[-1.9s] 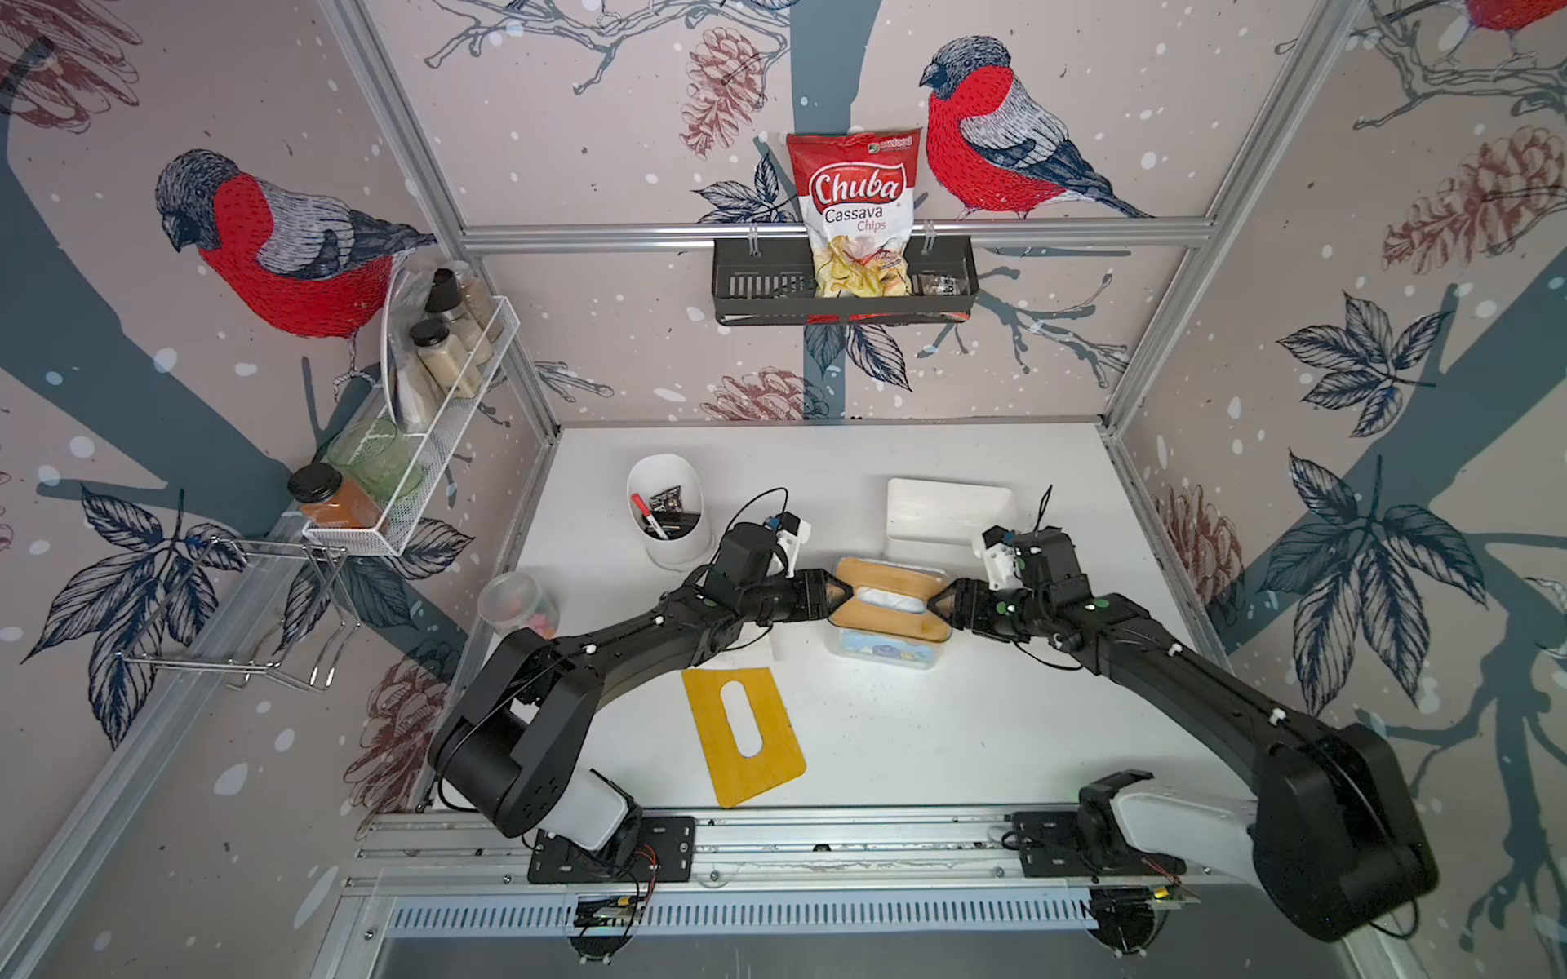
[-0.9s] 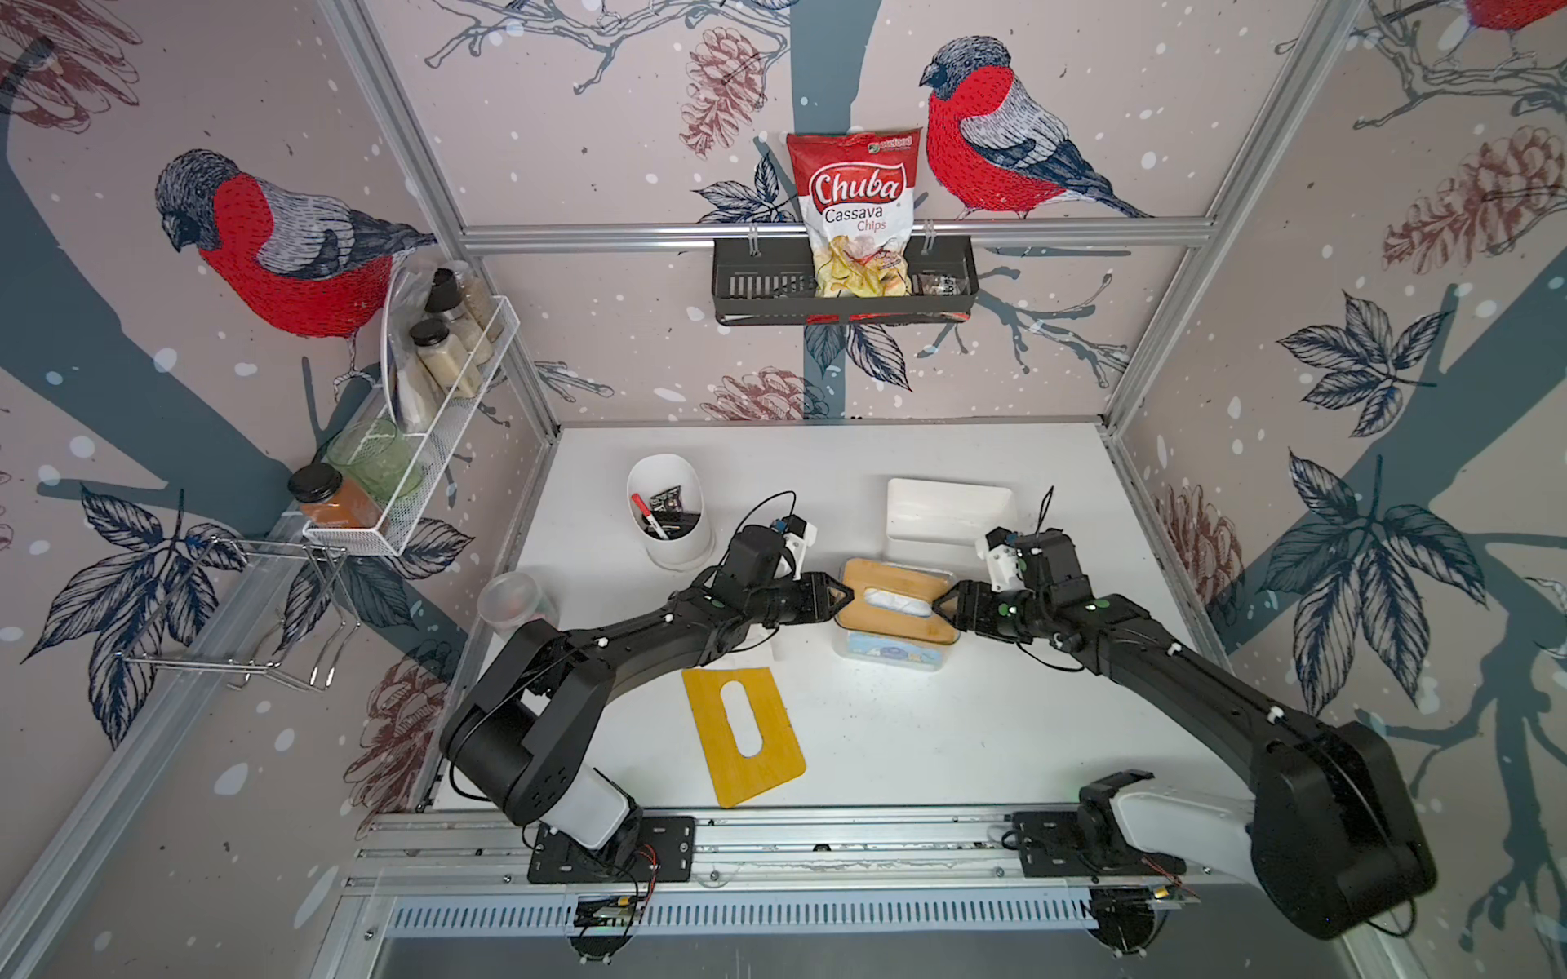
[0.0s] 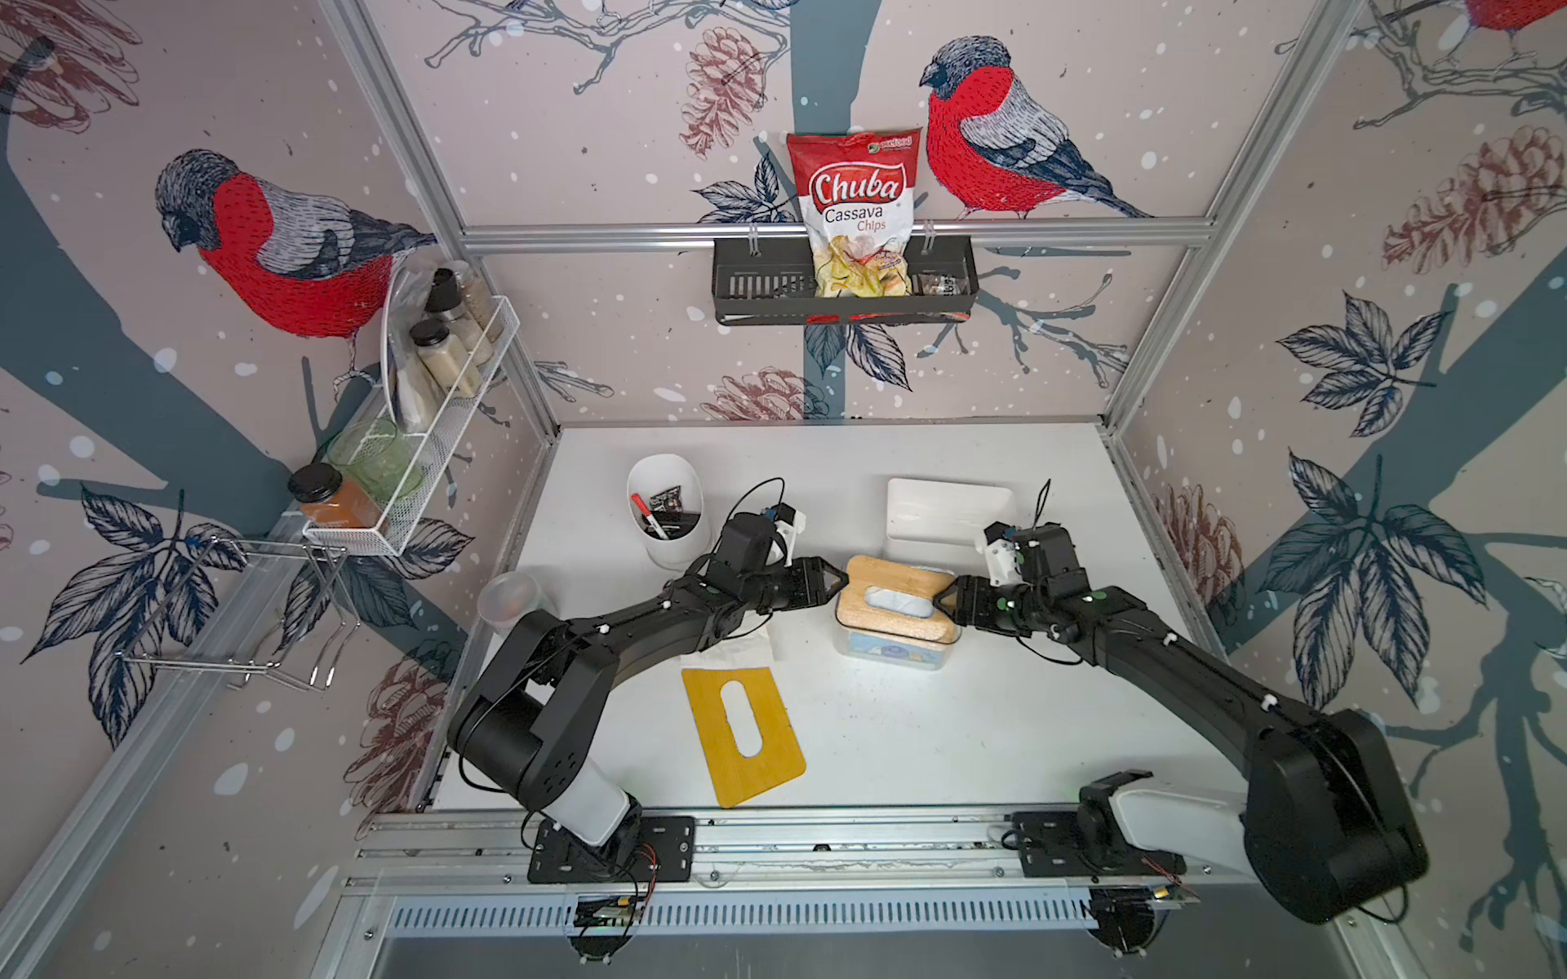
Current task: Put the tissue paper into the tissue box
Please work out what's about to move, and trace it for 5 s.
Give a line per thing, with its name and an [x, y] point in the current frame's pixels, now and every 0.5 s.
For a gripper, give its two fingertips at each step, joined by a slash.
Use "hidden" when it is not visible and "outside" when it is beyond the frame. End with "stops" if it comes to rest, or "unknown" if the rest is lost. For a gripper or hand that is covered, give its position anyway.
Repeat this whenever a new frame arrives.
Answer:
robot's right gripper: [935, 601]/[963, 608] [932, 603]/[959, 610] [928, 602]/[955, 608] [931, 601]/[957, 607] [944, 584]/[979, 593] [923, 583]/[967, 580] [904, 598]/[941, 583] [898, 606]/[917, 596] [893, 608]/[904, 601] [888, 610]/[897, 604] [884, 611]/[892, 605]

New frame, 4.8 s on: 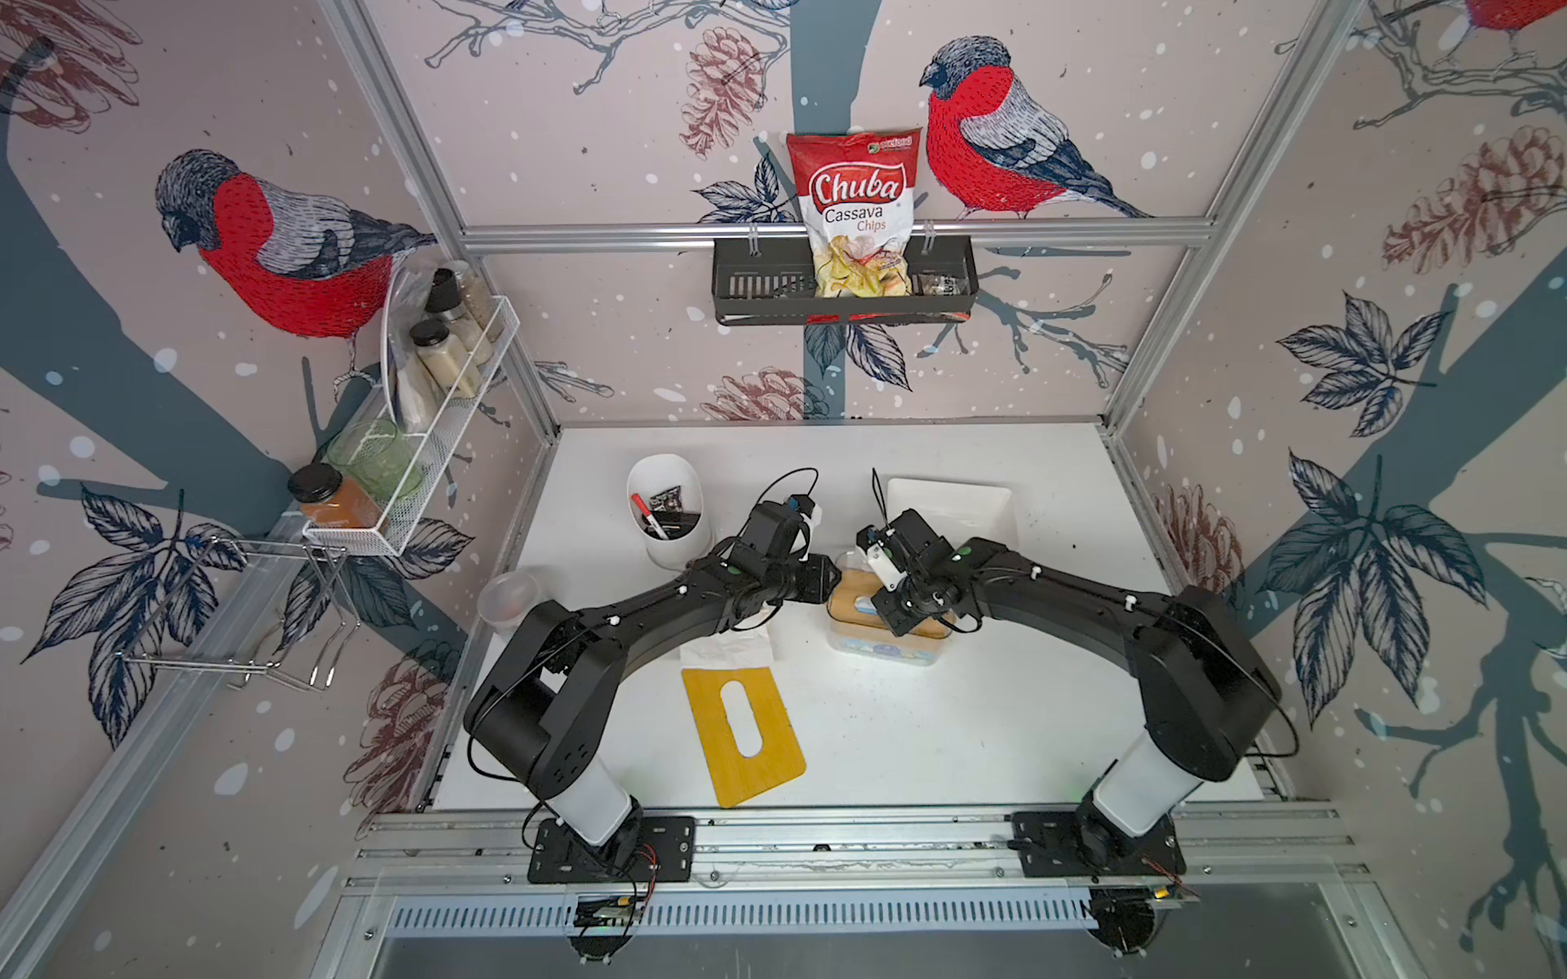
robot's left gripper: [823, 575]/[841, 577] [822, 577]/[838, 578] [827, 577]/[839, 578] [818, 571]/[832, 572] [817, 574]/[830, 575] [831, 561]/[833, 562] [835, 552]/[843, 555] [788, 538]/[812, 540] stops
robot's right gripper: [885, 611]/[893, 605] [885, 607]/[887, 606] [878, 604]/[879, 603] [881, 586]/[882, 586] [879, 577]/[880, 576] [888, 574]/[897, 571] [877, 599]/[891, 592] [867, 605]/[885, 594] [862, 600]/[877, 590] [869, 610]/[877, 604] [870, 606]/[871, 605]

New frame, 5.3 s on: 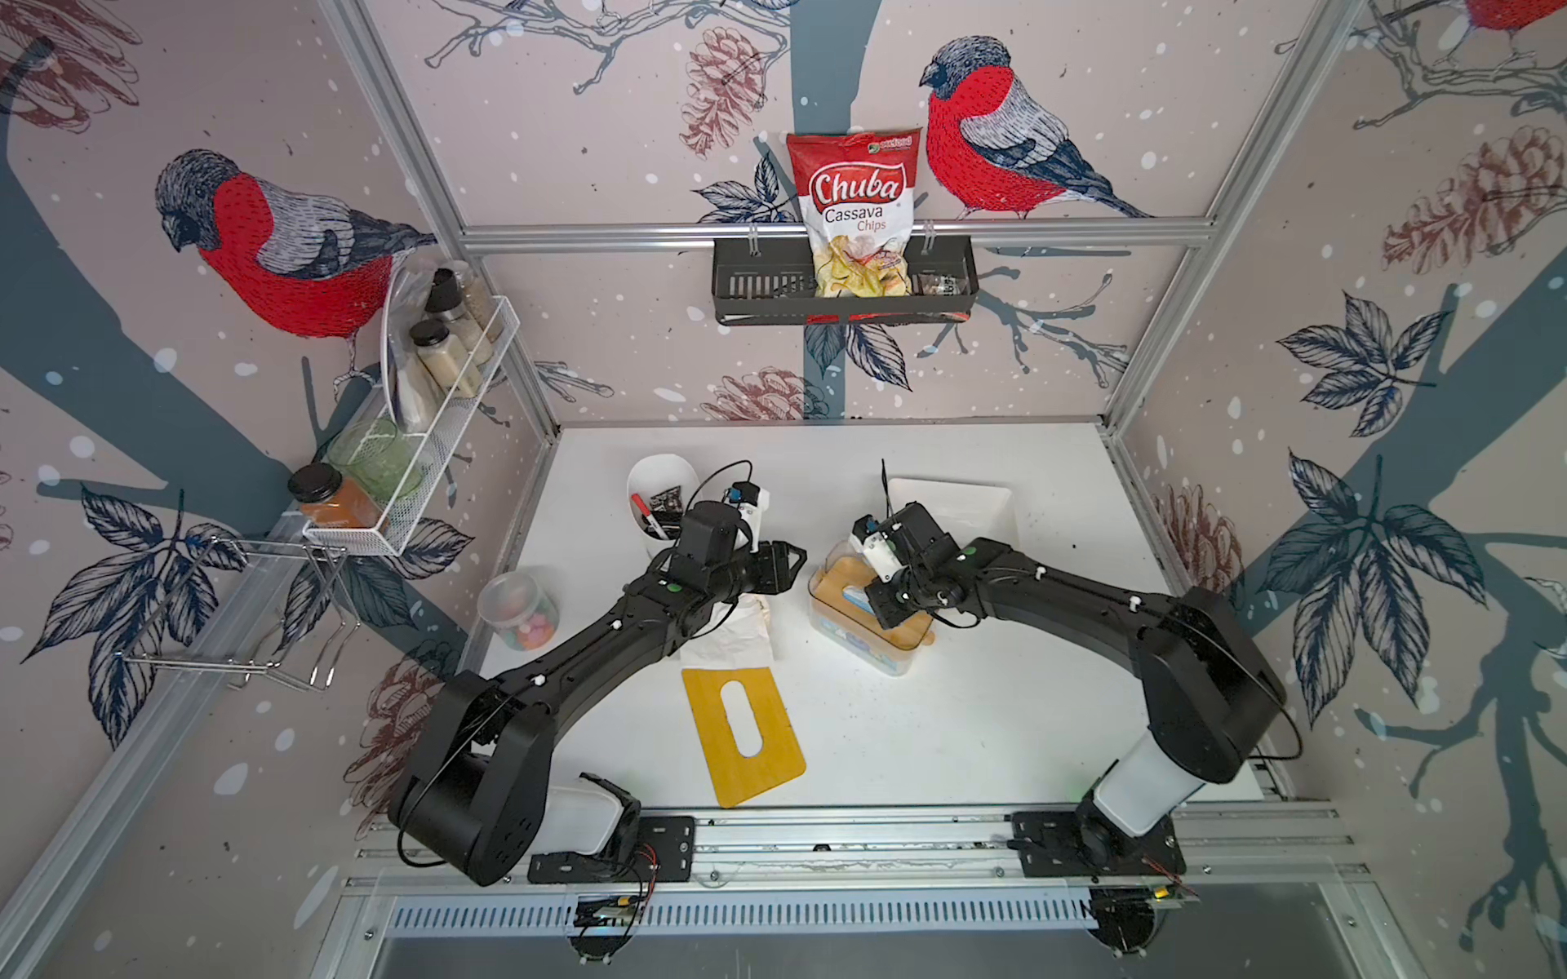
robot's left gripper: [780, 555]/[805, 555] [786, 569]/[810, 569] [792, 569]/[816, 570] [792, 569]/[816, 570] [796, 572]/[820, 573] [796, 571]/[820, 573] [797, 570]/[821, 572] [796, 571]/[820, 573] [795, 572]/[820, 573] [799, 574]/[824, 576] [821, 554]/[841, 559]
robot's right gripper: [872, 600]/[873, 599] [868, 595]/[869, 594] [863, 598]/[881, 589] [862, 603]/[866, 600] [864, 595]/[865, 594] [863, 594]/[877, 587] [849, 595]/[858, 591] [862, 589]/[872, 584] [857, 589]/[875, 579] [881, 593]/[899, 583] [905, 582]/[929, 574]

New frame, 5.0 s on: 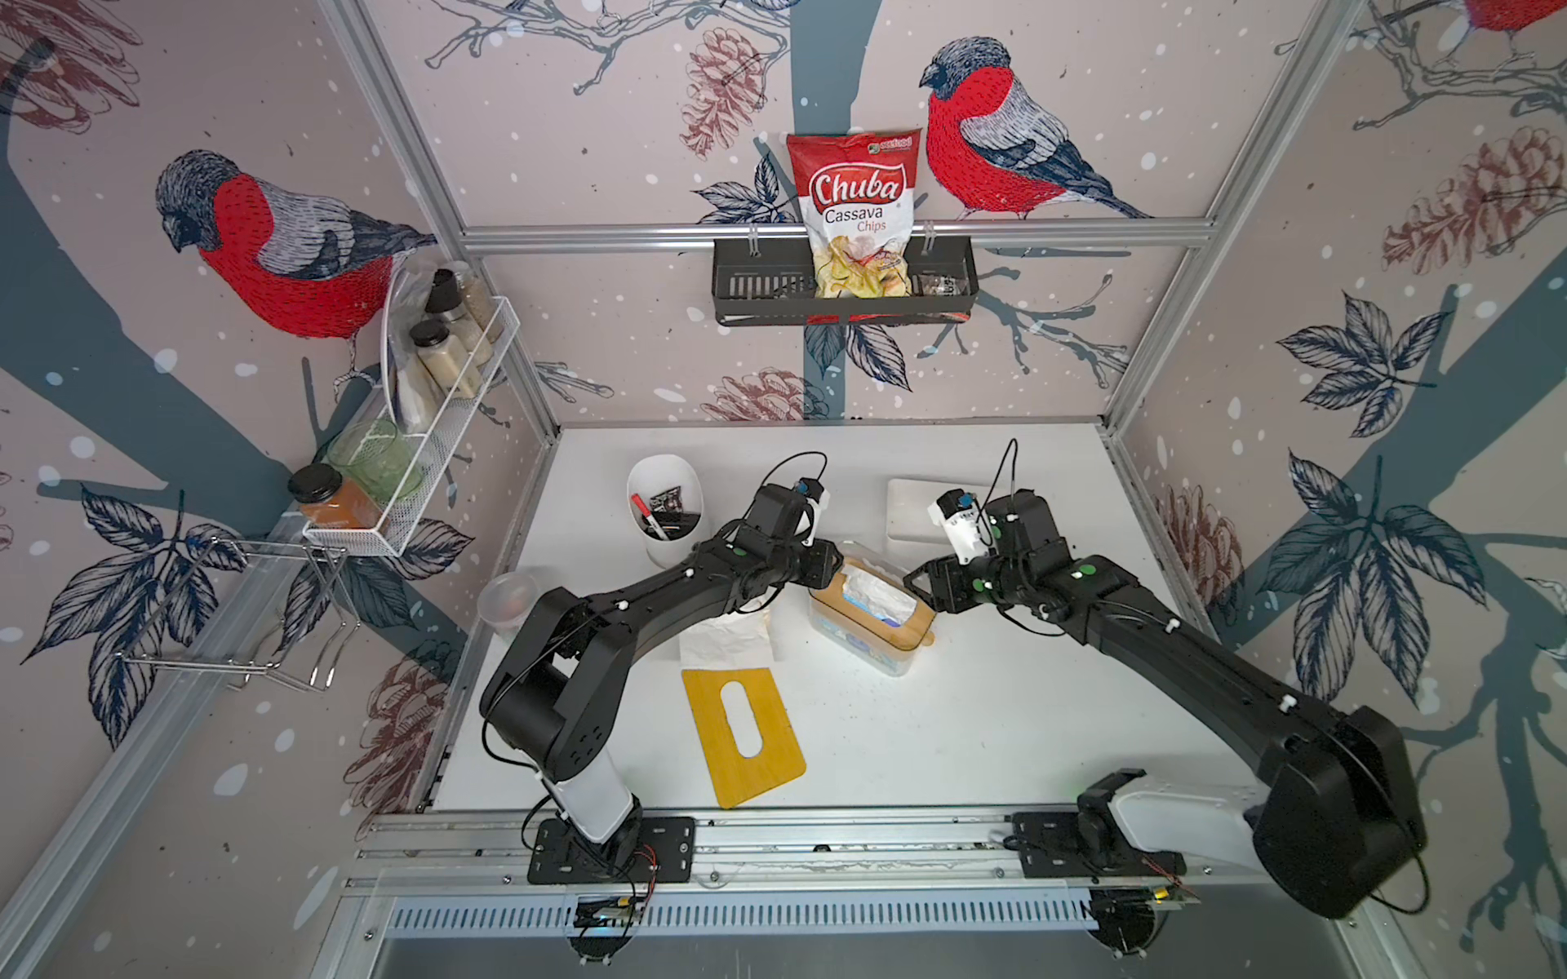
wooden slotted lid: [872, 602] [850, 582] [813, 534] [805, 500] [809, 494] [806, 492] [795, 494] stops
clear tissue box with blue tissue pack: [872, 612] [850, 594] [813, 545] [805, 509] [809, 504] [806, 502] [795, 502] stops
white rectangular box: [950, 521] [950, 521] [950, 521] [950, 521] [950, 521] [939, 534] [895, 587] [875, 601] stops
robot's left gripper: [821, 554]/[841, 559] [819, 545]/[822, 546] [754, 508]/[756, 509] [757, 474]/[760, 474] [763, 465]/[790, 463] [764, 498]/[791, 496] [744, 546]/[775, 541] [665, 578]/[699, 561] [653, 633]/[677, 607] [672, 613]/[685, 597] [683, 601]/[684, 599]
robot's right gripper: [905, 582]/[929, 574] [911, 578]/[936, 572] [911, 570]/[936, 565] [938, 523]/[974, 524] [1003, 508]/[1038, 518] [998, 521]/[1005, 522] [955, 577]/[959, 577] [922, 594]/[944, 592] [917, 582]/[945, 580] stops

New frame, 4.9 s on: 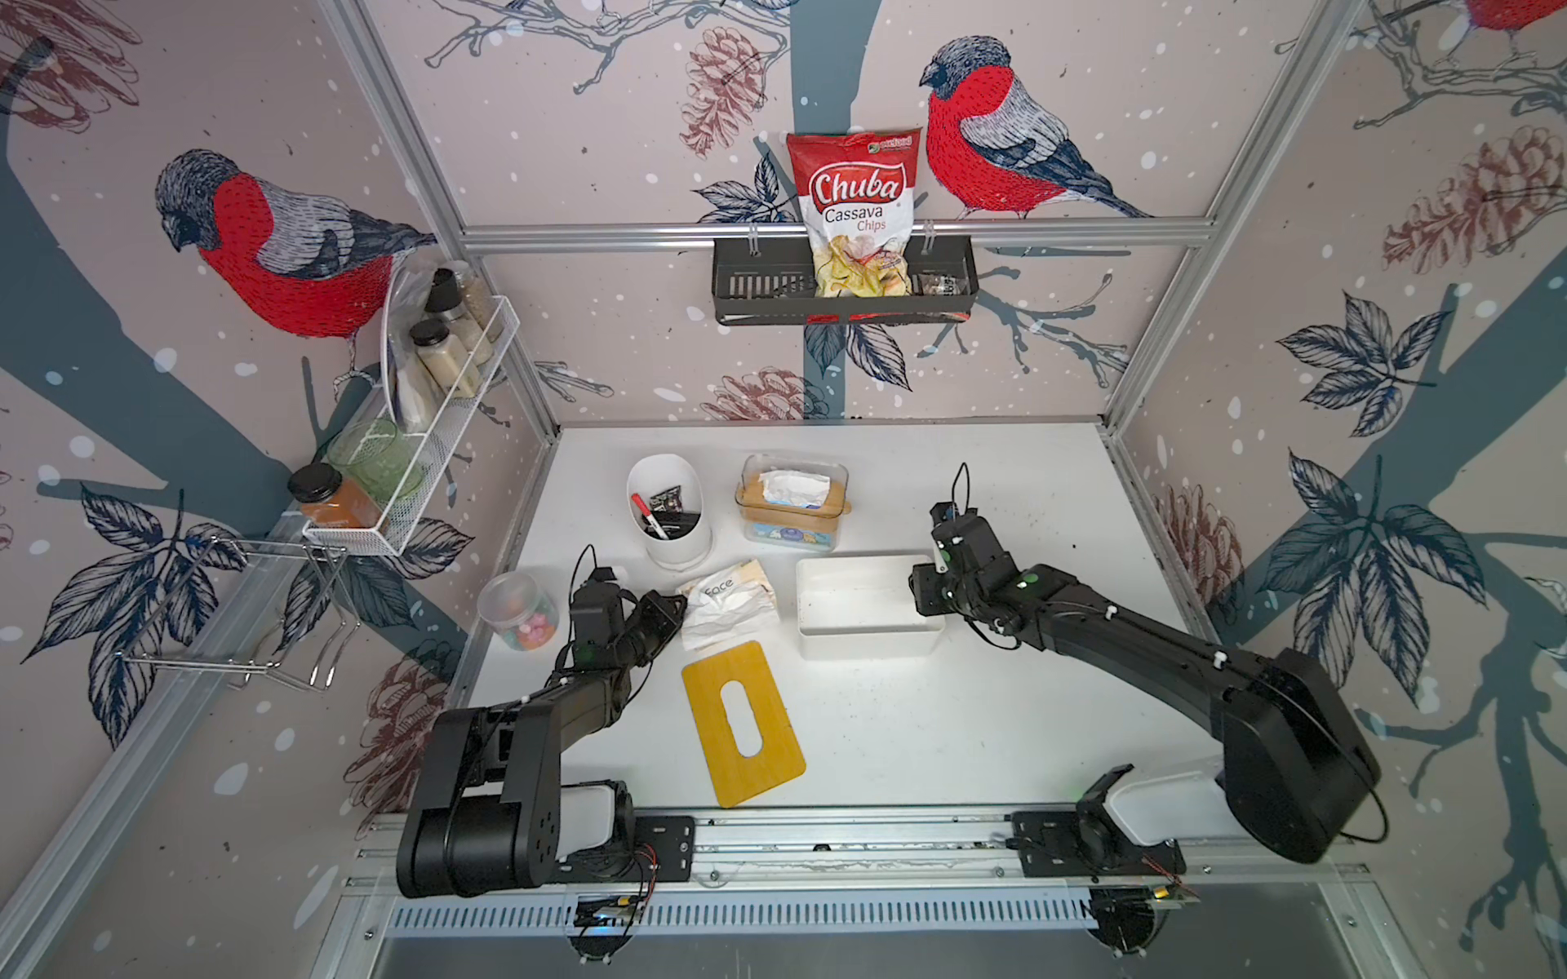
white and beige tissue pack: [727, 605] [755, 597] [784, 589] [825, 589] [868, 599] stops
robot's left gripper: [682, 603]/[684, 600] [685, 584]/[685, 584] [693, 543]/[693, 543] [779, 541]/[780, 541] [820, 557]/[820, 557] [830, 575]/[830, 575] [830, 575]/[833, 572] [824, 564]/[843, 559] [835, 600]/[877, 638] [854, 619]/[871, 655] [875, 604]/[876, 605]
robot's right gripper: [910, 582]/[937, 579] [920, 560]/[949, 559] [946, 541]/[978, 542] [966, 535]/[1001, 539] [960, 547]/[1001, 552] [940, 553]/[998, 554] stops

